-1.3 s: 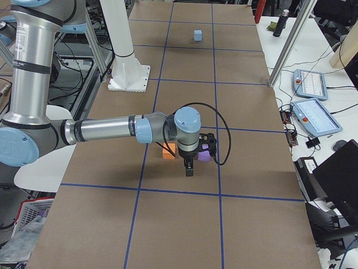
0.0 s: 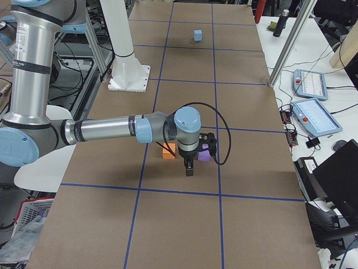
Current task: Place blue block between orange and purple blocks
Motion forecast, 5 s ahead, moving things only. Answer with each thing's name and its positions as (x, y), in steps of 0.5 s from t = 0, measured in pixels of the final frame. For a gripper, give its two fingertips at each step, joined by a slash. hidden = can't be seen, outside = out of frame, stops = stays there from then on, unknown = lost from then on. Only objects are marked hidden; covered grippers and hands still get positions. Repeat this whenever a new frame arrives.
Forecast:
light blue block: (198, 35) (198, 35) (198, 35) (198, 35) (200, 37) (203, 38) (202, 45) (197, 63) (193, 74) (192, 77) (191, 78)
robot's left gripper: outside/(202, 3) (200, 11)/(199, 16) (195, 26)/(196, 31) (194, 32)/(194, 37) (195, 37)/(195, 42) (197, 39)/(197, 43) (200, 45)/(200, 49) (192, 64)/(192, 68) (189, 77)/(189, 82) (189, 75)/(190, 82) (196, 57)/(195, 65)
robot's right gripper: (187, 154)/(189, 173) (187, 154)/(189, 173) (187, 154)/(189, 173) (187, 154)/(189, 173) (187, 154)/(189, 173) (188, 154)/(189, 173) (188, 154)/(189, 173) (187, 154)/(189, 173) (187, 154)/(189, 173) (188, 153)/(190, 172) (191, 138)/(192, 155)

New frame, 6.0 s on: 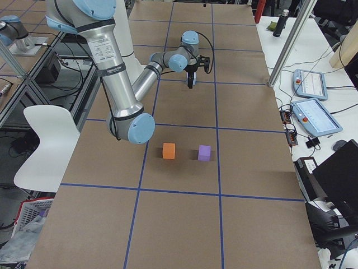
light blue block: (191, 78) (191, 78) (191, 78) (191, 78) (192, 79) (199, 85) (204, 103) (200, 120) (194, 137) (190, 148) (189, 149)
robot's left gripper: (207, 4)/(203, 10) outside outside outside outside outside/(194, 0) stops
robot's right gripper: (192, 77)/(191, 88) (191, 70)/(190, 80) (191, 72)/(190, 80) (189, 76)/(189, 84) (189, 78)/(189, 83) (197, 82)/(196, 87) (201, 99)/(202, 105) (196, 126)/(196, 134) (189, 143)/(188, 151) (187, 145)/(186, 153) (185, 145)/(184, 155)

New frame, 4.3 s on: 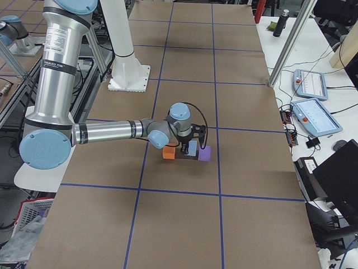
robot's right gripper: (188, 144)/(187, 153) (186, 146)/(185, 154) (185, 141)/(185, 155) (191, 141)/(191, 157) (183, 158)/(186, 177) (179, 162)/(182, 181) (179, 162)/(182, 182) (179, 162)/(182, 181) (179, 160)/(182, 179) stops

